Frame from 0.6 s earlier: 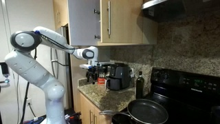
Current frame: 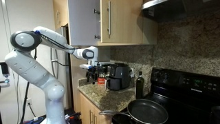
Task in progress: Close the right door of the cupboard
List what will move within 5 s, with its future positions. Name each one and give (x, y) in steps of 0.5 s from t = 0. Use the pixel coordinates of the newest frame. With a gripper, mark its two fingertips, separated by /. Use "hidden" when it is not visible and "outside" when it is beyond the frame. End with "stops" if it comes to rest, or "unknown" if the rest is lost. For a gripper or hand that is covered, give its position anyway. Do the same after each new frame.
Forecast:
gripper: (94, 84)/(88, 82) (94, 84)/(88, 82) (94, 84)/(88, 82) (88, 75)/(82, 75) (80, 61)/(76, 64) (77, 56)/(74, 60) (72, 47)/(73, 49) (79, 44)/(82, 46) (84, 33)/(90, 35) (100, 23)/(103, 22) (113, 25)/(112, 20)

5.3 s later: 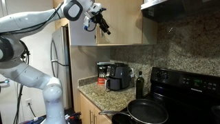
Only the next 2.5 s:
light wooden cupboard door with metal handle: (119, 21) (122, 21) (123, 22) (124, 22) (125, 22) (126, 22)
gripper: (110, 33)/(109, 28) (100, 37)/(96, 33) (98, 43)/(95, 41) (94, 47)/(91, 44) (95, 43)/(92, 40) (96, 39)/(92, 36)

